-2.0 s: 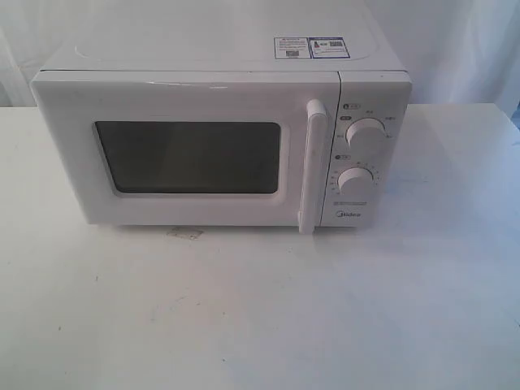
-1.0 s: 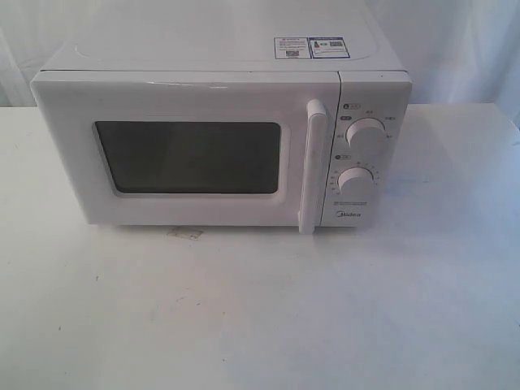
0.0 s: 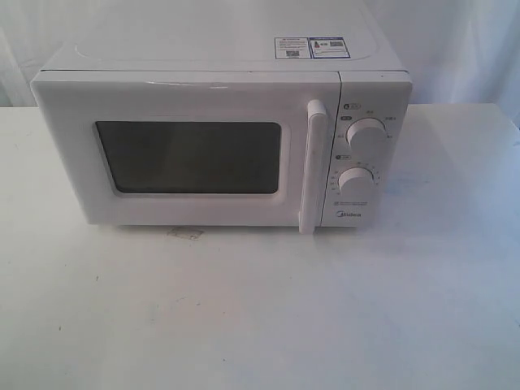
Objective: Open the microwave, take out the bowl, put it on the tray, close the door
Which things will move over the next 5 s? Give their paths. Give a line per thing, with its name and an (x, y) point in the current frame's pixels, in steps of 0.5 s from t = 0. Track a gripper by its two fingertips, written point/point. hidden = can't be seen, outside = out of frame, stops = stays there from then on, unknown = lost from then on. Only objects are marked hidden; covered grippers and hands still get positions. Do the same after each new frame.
robot's right gripper: outside (411, 193)/(411, 193) (350, 203)/(359, 197) (321, 189)/(351, 151) (315, 187)/(342, 156) (295, 174)/(322, 146) (282, 173)/(310, 148) (285, 171)/(306, 153) (288, 151)/(310, 134) (293, 145)/(305, 136) (292, 146)/(303, 137)

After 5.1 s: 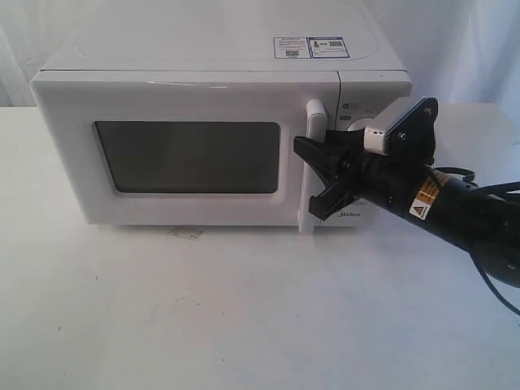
white microwave door: (191, 150) (191, 150) (191, 150) (188, 160) (184, 176) (182, 181) (182, 183) (184, 180) (179, 188) (173, 198) (146, 213)
robot's right gripper: (291, 147)/(302, 138) (291, 149)/(301, 141) (285, 150)/(296, 142) (274, 173)/(282, 165) (249, 209)/(254, 200) (245, 229)/(263, 192) (271, 236)/(292, 195) (345, 179)/(356, 168) (346, 131)/(346, 131) (304, 170)/(304, 170) (251, 204)/(251, 204)

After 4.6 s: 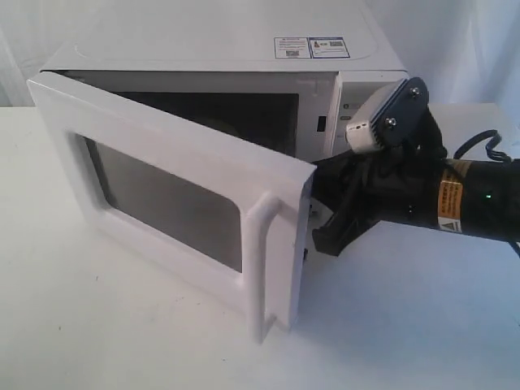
white microwave door: (171, 200) (139, 216) (107, 232) (75, 248) (72, 248) (68, 248) stops
robot's right gripper: (291, 175)/(291, 175) (240, 216)/(240, 215) (159, 258)/(159, 258) (94, 287)/(94, 287) (108, 289)/(108, 289) (168, 239)/(171, 200) (178, 214)/(180, 172) (188, 196)/(190, 156) (183, 188)/(186, 149) (186, 191)/(189, 155) (184, 194)/(187, 157)

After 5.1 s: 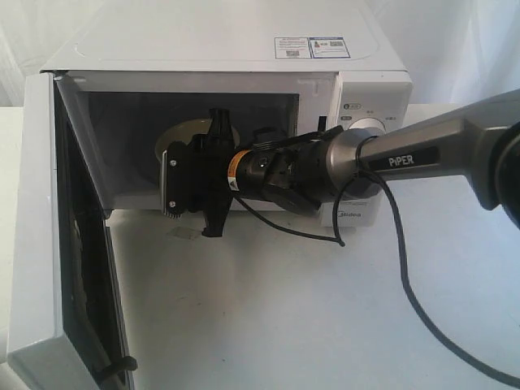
cream bowl: (197, 151) (198, 147) (212, 140) (212, 145) (221, 160) (261, 181) (351, 199) (414, 213) (427, 227) (429, 235) (430, 238)
robot's right gripper: (183, 192)/(186, 156) (187, 193)/(188, 170) (198, 184)/(198, 178) (196, 194)/(196, 188) (215, 211)/(215, 205) (227, 250)/(227, 242) (332, 260)/(333, 253) (398, 247)/(400, 240) (403, 249)/(406, 244) (395, 266)/(398, 261) (396, 265)/(399, 260)

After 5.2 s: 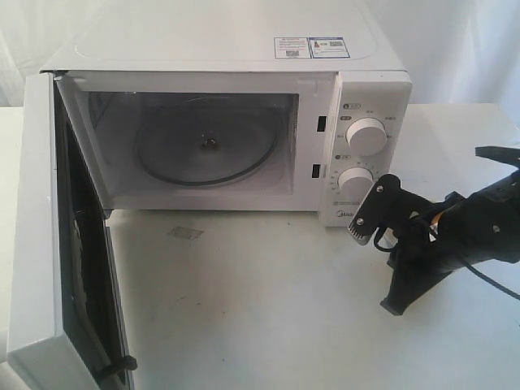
robot's right gripper: (396, 266)/(400, 260) (394, 268)/(401, 255) (392, 243)/(402, 231) (374, 214)/(384, 200) (336, 145)/(343, 140) (330, 252)/(330, 252) (343, 346)/(343, 346) (350, 354)/(350, 354) stops

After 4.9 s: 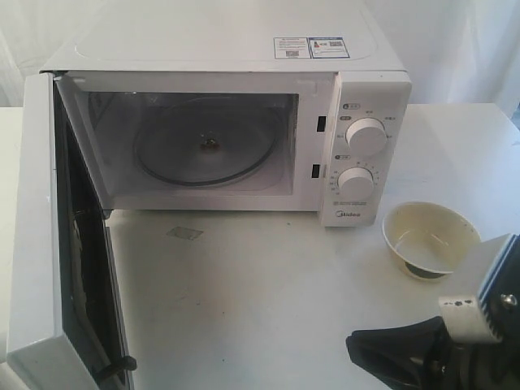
white microwave door: (67, 248) (67, 248) (67, 248) (74, 245) (109, 229) (143, 213) (176, 192) (192, 161) stops
robot's left gripper: outside outside outside outside outside outside (117, 144)/(120, 145) (129, 141)/(132, 142) (70, 149)/(74, 151) (19, 165)/(23, 167) (8, 162)/(12, 163)
robot's right gripper: (353, 351)/(353, 351) (353, 304)/(353, 304) (354, 295)/(354, 295) (354, 295)/(354, 295) (353, 299)/(353, 299) (356, 275)/(356, 275) (357, 268)/(357, 268) (355, 277)/(355, 277) (269, 306)/(269, 306) (183, 303)/(184, 302) (250, 188)/(250, 188)

